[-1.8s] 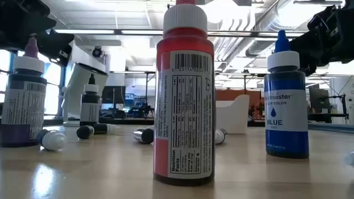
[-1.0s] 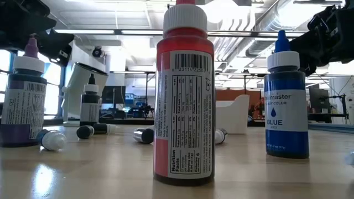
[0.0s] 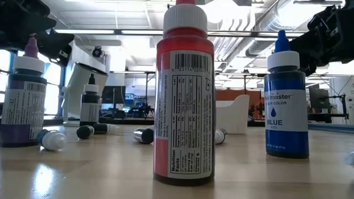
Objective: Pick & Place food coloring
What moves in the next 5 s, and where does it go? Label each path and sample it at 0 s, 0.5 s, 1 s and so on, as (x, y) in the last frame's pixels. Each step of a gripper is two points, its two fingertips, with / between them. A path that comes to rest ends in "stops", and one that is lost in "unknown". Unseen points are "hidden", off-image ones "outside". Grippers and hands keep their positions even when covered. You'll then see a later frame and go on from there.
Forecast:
robot's left gripper: (72, 37)/(57, 26) (72, 37)/(57, 26) (72, 37)/(57, 26) (72, 37)/(57, 26) (72, 37)/(57, 26) (72, 37)/(57, 26) (72, 37)/(57, 26) (78, 40)/(66, 30) (76, 37)/(63, 25) (93, 39)/(87, 31) (101, 80)/(99, 77)
robot's right gripper: (277, 52)/(273, 58) (277, 52)/(273, 58) (277, 52)/(273, 58) (277, 52)/(273, 58) (277, 52)/(273, 58) (277, 52)/(273, 58) (277, 52)/(273, 58) (277, 52)/(273, 58) (276, 51)/(273, 57) (276, 20)/(274, 27) (275, 21)/(275, 28)

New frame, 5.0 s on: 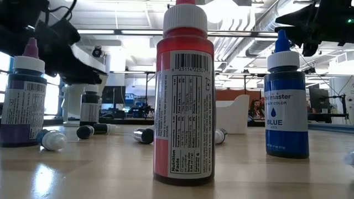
black food coloring bottle: (90, 104) (91, 104) (116, 59) hidden hidden hidden hidden hidden hidden hidden hidden
robot's left gripper: (101, 80)/(99, 77) (103, 82)/(102, 81) (122, 31)/(122, 31) (195, 50)/(195, 49) (196, 80)/(197, 80) (193, 90)/(196, 89) (193, 65)/(196, 64) outside (102, 8)/(98, 2) (100, 23)/(95, 18) (108, 12)/(103, 7)
robot's right gripper: (275, 21)/(275, 28) (275, 21)/(275, 28) (275, 21)/(275, 29) (276, 20)/(274, 29) (276, 17)/(274, 26) (276, 17)/(274, 26) (276, 18)/(274, 27) outside outside outside/(240, 2) (271, 41)/(250, 52)

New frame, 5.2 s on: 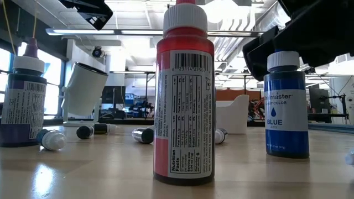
blue food coloring bottle: (285, 99) (261, 92) hidden hidden hidden hidden hidden hidden hidden hidden hidden
robot's left gripper: (108, 12)/(103, 7) (108, 12)/(103, 7) (118, 19)/(116, 15) (119, 20)/(116, 16) (119, 20)/(116, 16) (117, 21)/(115, 17) (113, 23)/(110, 19) (116, 19)/(114, 15) (116, 19)/(114, 15) (114, 23)/(111, 18) (114, 23)/(111, 18)
robot's right gripper: (270, 46)/(251, 56) (236, 42)/(233, 44) (194, 48)/(195, 49) (200, 84)/(201, 84) (199, 87)/(201, 87) (195, 71)/(196, 72) (194, 65)/(196, 66) (192, 81)/(192, 81) (179, 101)/(178, 99) (182, 113)/(182, 110) (188, 79)/(187, 76)

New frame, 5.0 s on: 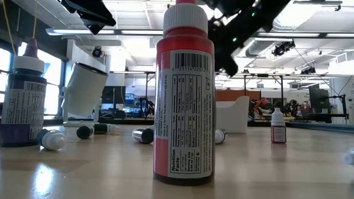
white plastic caddy: (206, 115) (209, 115) (216, 115) stops
robot's left gripper: (114, 23)/(111, 18) (118, 24)/(116, 20) (118, 24)/(116, 20) (118, 24)/(116, 20) (126, 25)/(125, 22) outside outside outside outside outside outside
robot's right gripper: (188, 79)/(187, 76) (200, 114)/(196, 110) (203, 126)/(197, 121) (203, 124)/(200, 121) (198, 66)/(197, 66) (192, 15)/(189, 20) (191, 3)/(188, 8) outside/(186, 3) stops

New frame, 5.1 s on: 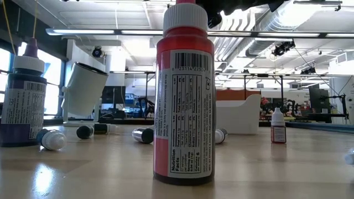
red food coloring bottle: (184, 96) (184, 96) (184, 96) (184, 96) (184, 96) (184, 96) (184, 96) (184, 96) (184, 96) (180, 96) (172, 80)
robot's left gripper: outside (183, 27)/(184, 27) (191, 78)/(191, 78) (190, 89)/(192, 89) (193, 74)/(194, 74) (141, 17)/(139, 13) (87, 35)/(78, 29) (91, 28)/(83, 22) (92, 29)/(83, 23) (92, 29)/(84, 23) (98, 33)/(91, 28)
robot's right gripper: (188, 2)/(185, 8) (211, 56)/(211, 58) (220, 63)/(224, 65) (219, 61)/(222, 63) (219, 61)/(222, 63) (206, 71)/(207, 75) outside/(181, 11) outside/(155, 16) outside/(158, 35) (168, 3)/(155, 24) outside

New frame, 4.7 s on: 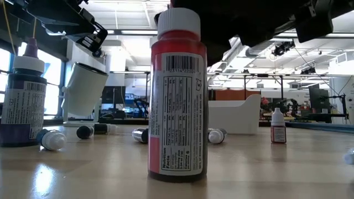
red food coloring bottle: (178, 96) (169, 70) (185, 70) (185, 105) (181, 107) (182, 107) stops
purple food coloring bottle: (25, 97) (25, 97) (25, 97) (25, 97) (25, 97) (27, 97) (29, 98) (31, 98) (117, 56) (182, 64) (211, 97)
robot's left gripper: (92, 29)/(84, 23) (104, 37)/(97, 32) (106, 40)/(100, 35) (108, 41)/(103, 37) (108, 41)/(103, 37) (98, 35)/(91, 28) (35, 27)/(16, 19) (54, 61)/(40, 58) (116, 34)/(116, 34) (189, 38)/(189, 38) (214, 81)/(214, 81)
robot's right gripper: (166, 6)/(157, 19) (131, 17)/(132, 20) (179, 47)/(180, 47) (177, 84)/(178, 84) (170, 86)/(173, 86) (165, 46)/(169, 49) (166, 23)/(168, 28) (165, 22)/(168, 27) (175, 16)/(178, 22) (232, 27)/(236, 29) (239, 32)/(243, 33)

